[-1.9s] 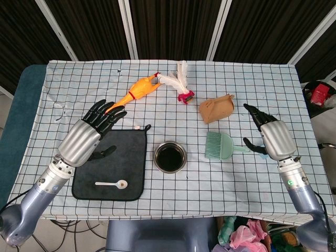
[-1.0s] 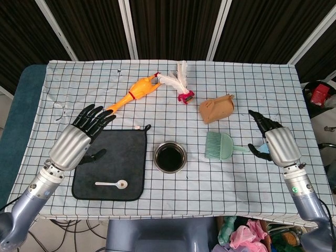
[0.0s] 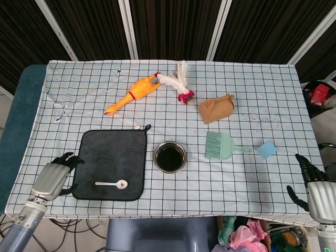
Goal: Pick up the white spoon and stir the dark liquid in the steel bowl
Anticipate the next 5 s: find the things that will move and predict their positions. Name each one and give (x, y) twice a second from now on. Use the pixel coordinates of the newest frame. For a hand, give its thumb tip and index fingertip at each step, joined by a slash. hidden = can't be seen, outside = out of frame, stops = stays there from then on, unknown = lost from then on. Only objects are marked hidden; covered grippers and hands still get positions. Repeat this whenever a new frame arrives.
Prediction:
white spoon: (112, 184) (112, 184) (112, 184) (112, 184) (112, 184) (112, 184) (112, 184) (111, 185) (110, 183) (104, 180) (105, 172)
left robot hand: (77, 185)/(84, 162) (91, 188)/(98, 169) (100, 189)/(106, 174) (100, 188)/(104, 175) (98, 187)/(101, 177) (97, 186)/(100, 179) (98, 185)/(101, 179) (98, 183)/(101, 177) (96, 180)/(99, 174) (96, 174)/(98, 169) (94, 165)/(96, 160)
right robot hand: (288, 187)/(296, 155) (293, 185)/(302, 154) (297, 184)/(308, 152) stops

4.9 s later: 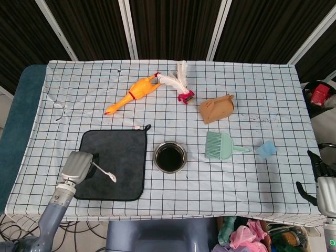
white spoon: (105, 172) (107, 169) (126, 153) (147, 141) (162, 143) (173, 146) hidden hidden hidden hidden hidden
left robot hand: (94, 166)/(96, 161) (96, 163)/(98, 158) (115, 145)/(117, 139) (141, 136)/(143, 129) (158, 137)/(161, 131) (171, 140)/(173, 134) (171, 142)/(174, 137) (174, 145)/(177, 140) (181, 150)/(184, 145) (181, 155)/(184, 150) (173, 154)/(176, 149)

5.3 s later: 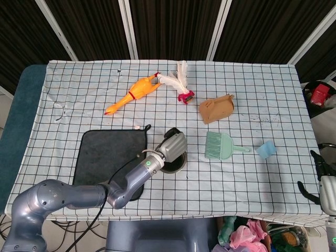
left robot hand: (170, 150)/(173, 145) (178, 148)/(181, 142) (183, 153)/(186, 148) (173, 157)/(176, 152) (169, 151)/(171, 146) (173, 148)/(175, 143) (179, 152)/(181, 147) (176, 157)/(179, 152) (167, 154)/(170, 149) (173, 150)/(176, 144) (180, 150)/(182, 145)

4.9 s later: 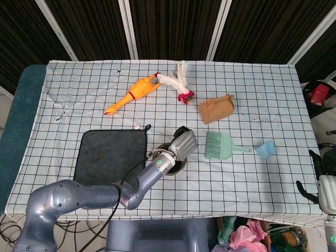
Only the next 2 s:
left robot hand: (180, 149)/(183, 144) (178, 154)/(181, 149) (176, 152)/(180, 145) (171, 146)/(184, 133) (144, 127)/(156, 111)

